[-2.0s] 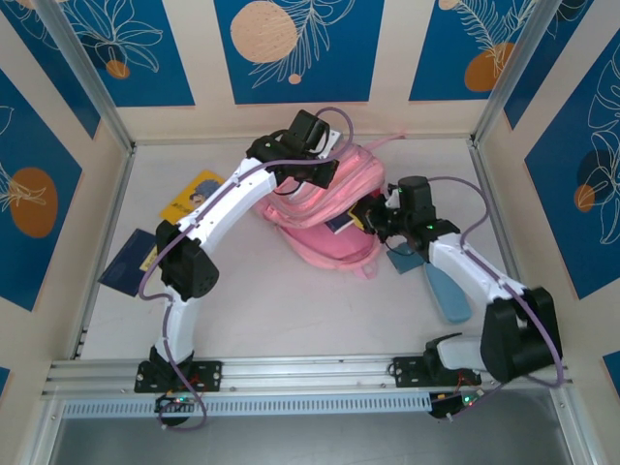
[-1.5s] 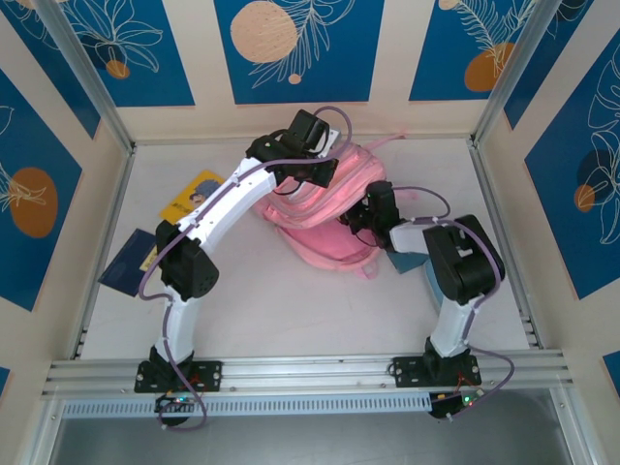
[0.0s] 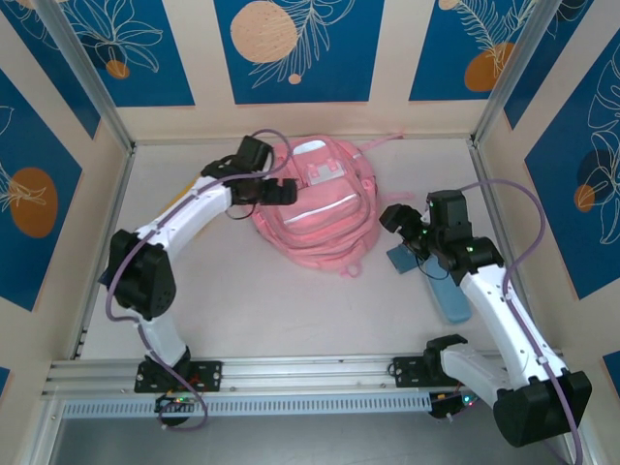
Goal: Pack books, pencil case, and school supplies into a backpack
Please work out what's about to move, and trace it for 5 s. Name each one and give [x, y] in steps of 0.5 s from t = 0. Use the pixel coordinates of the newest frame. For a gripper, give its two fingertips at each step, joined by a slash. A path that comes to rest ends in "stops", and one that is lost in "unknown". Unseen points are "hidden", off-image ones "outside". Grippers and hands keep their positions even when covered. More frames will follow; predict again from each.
yellow book: [199, 202] [199, 202] [200, 207] [212, 229] [232, 264] [236, 278] [236, 278] [240, 279] [246, 280] [251, 280] [255, 279]
robot's left gripper: [257, 194]/[290, 194] [197, 210]/[229, 205] [196, 220]/[225, 213] [218, 245]/[245, 235] [249, 293]/[278, 284] [212, 265]/[243, 253] [199, 282]/[227, 267] [207, 289]/[223, 280] [222, 295]/[231, 290] [222, 296]/[236, 287] [230, 291]/[239, 285]
robot's right gripper: [392, 212]/[410, 231] [368, 223]/[390, 241] [364, 224]/[385, 242] [362, 226]/[383, 243] [354, 239]/[376, 255] [299, 253]/[324, 259] [257, 263]/[278, 263] [262, 272]/[280, 269] [270, 271]/[285, 268] [271, 273]/[283, 271] [275, 273]/[284, 272]

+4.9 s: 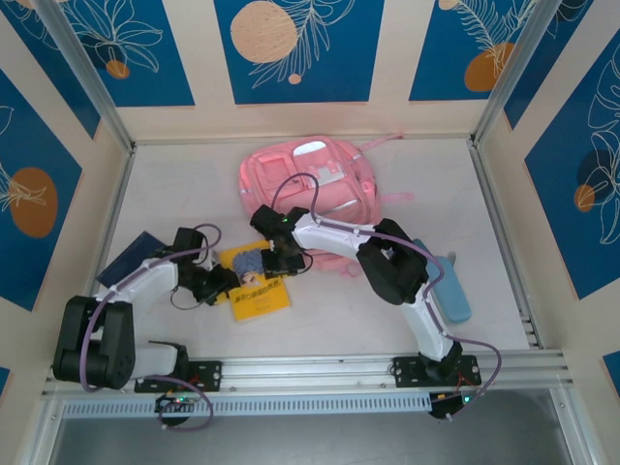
yellow book: [254, 280] [258, 274] [257, 268] [247, 243] [246, 224] [247, 207] [249, 189] [285, 195] [368, 188] [398, 198] [412, 213]
robot's left gripper: [229, 294]/[238, 288] [238, 278]/[248, 268] [241, 278]/[246, 273] [237, 256]/[237, 256] [232, 205]/[232, 204] [243, 194]/[243, 193] [242, 197]/[242, 195] [237, 222]/[248, 200] [268, 224]/[299, 219] [316, 221]/[336, 234] [324, 221]/[336, 233]
robot's right gripper: [274, 273]/[283, 272] [277, 272]/[286, 271] [277, 272]/[286, 271] [271, 245]/[294, 249] [298, 207]/[310, 232] [281, 186]/[281, 217] [280, 187]/[278, 202] [297, 200]/[298, 204] [385, 195]/[387, 198] [422, 215]/[425, 218] [424, 221]/[427, 225]

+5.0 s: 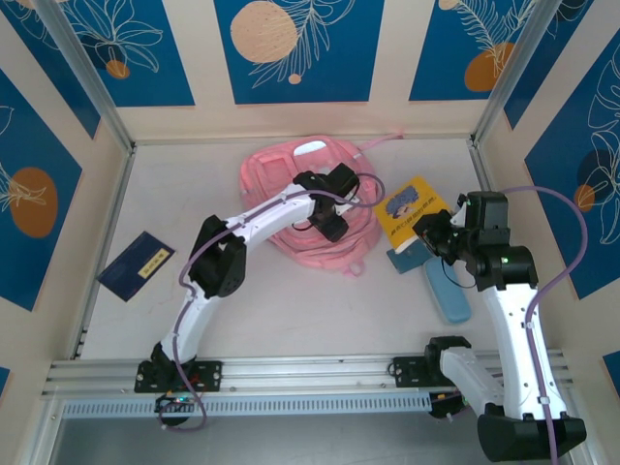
pink backpack: [309, 202] [309, 202] [314, 207] [318, 211] [316, 210] [312, 209] [304, 207] [301, 208] stops
yellow book: [412, 213] [412, 219] [394, 219] [374, 217] [349, 205] hidden hidden hidden hidden hidden hidden
robot's left gripper: [324, 221]/[336, 233] [328, 222]/[328, 223] [321, 183]/[321, 183] [322, 180]/[322, 180] [320, 176]/[320, 176] [315, 176]/[315, 176] [308, 174]/[308, 174] [287, 194]/[310, 195] [189, 237]/[221, 222] [139, 275]/[164, 248] [132, 286]/[154, 258]
robot's right gripper: [425, 221]/[427, 225] [425, 227]/[428, 231] [427, 234]/[431, 237] [390, 228]/[392, 231] [362, 214]/[363, 217] [333, 207]/[334, 210] [331, 203]/[336, 217] [379, 223]/[390, 239] [362, 216]/[389, 234] [350, 221]/[377, 237] [350, 221]/[375, 237]

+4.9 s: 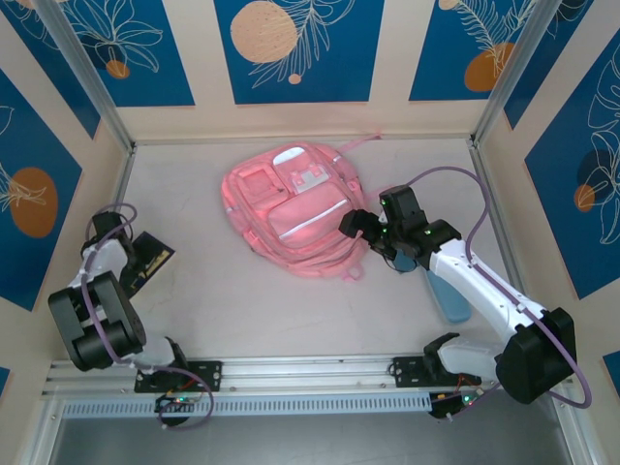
navy blue book with yellow label: [136, 265] [137, 264] [161, 259] [186, 255] [212, 257] [232, 278] [232, 280] [232, 280] [242, 301] stops
robot's left gripper: [131, 284]/[153, 256] [131, 284]/[154, 257] [145, 275]/[167, 252] [191, 256]/[215, 239] [231, 270]/[257, 258] [246, 292]/[276, 283] [217, 270]/[232, 267] [219, 284]/[229, 282] [226, 306]/[241, 303] [206, 306]/[228, 296] [210, 313]/[230, 304]
robot's right gripper: [350, 221]/[375, 237] [350, 221]/[375, 238] [350, 223]/[375, 240] [352, 223]/[376, 241] [352, 224]/[376, 242] [344, 238]/[369, 255] [333, 242]/[358, 256] [326, 245]/[351, 257] [299, 280]/[321, 283] [263, 285]/[277, 285] [262, 294]/[275, 292]

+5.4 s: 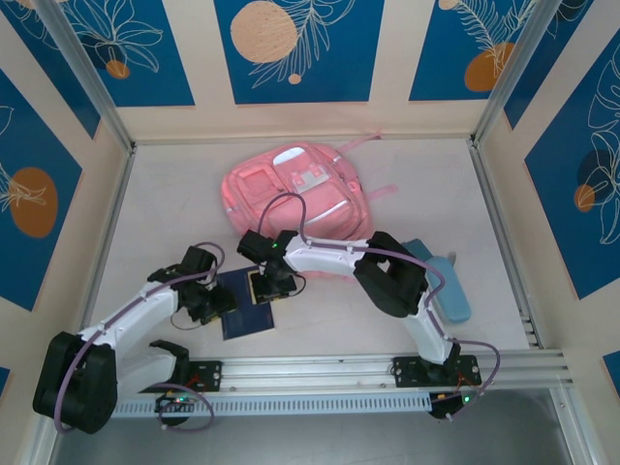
navy blue book with yellow label: [245, 302] [249, 299] [254, 297] [257, 296] [256, 293] [255, 293] [249, 274] [262, 212] [267, 194] [268, 191] [302, 189]
robot's left gripper: [219, 312]/[230, 307] [225, 307]/[235, 301] [230, 302]/[239, 296] [241, 292]/[249, 285] [240, 295]/[252, 282] [238, 291]/[243, 287] [237, 270]/[238, 269] [247, 215]/[247, 214] [257, 194]/[258, 192] [257, 190]/[257, 188] [260, 216]/[273, 204]
robot's right gripper: [263, 295]/[273, 294] [268, 295]/[275, 294] [273, 294]/[278, 293] [274, 294]/[280, 293] [273, 294]/[279, 293] [271, 294]/[279, 293] [270, 261]/[297, 263] [293, 217]/[312, 239] [272, 188]/[278, 218] [281, 192]/[283, 203] [306, 198]/[308, 200]

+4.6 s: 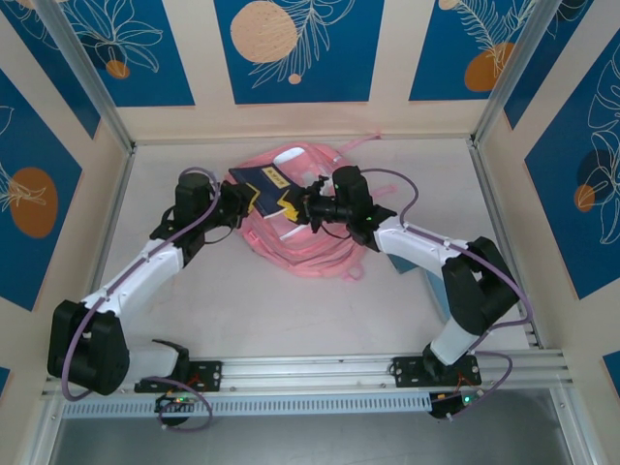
navy blue book with yellow label: [268, 191] [311, 189] [380, 188] [402, 201] [405, 202] [401, 206] [350, 216] [323, 205] hidden hidden hidden
robot's left gripper: [257, 192]/[258, 191] [266, 219]/[283, 210] [306, 223]/[331, 233] [314, 226]/[332, 238] [320, 229]/[323, 231] [302, 186]/[302, 186] [307, 179]/[308, 179] [303, 180]/[303, 180] [302, 180]/[302, 180] [299, 189]/[303, 189] [255, 218]/[280, 215]
robot's right gripper: [283, 194]/[284, 199] [322, 195]/[324, 198] [398, 199]/[400, 201] [411, 211]/[413, 214] [411, 212]/[413, 215] [417, 222]/[419, 224] [364, 226]/[365, 228] [331, 215]/[333, 217] [315, 193]/[321, 204] [350, 222]/[357, 234] [373, 214]/[391, 227]

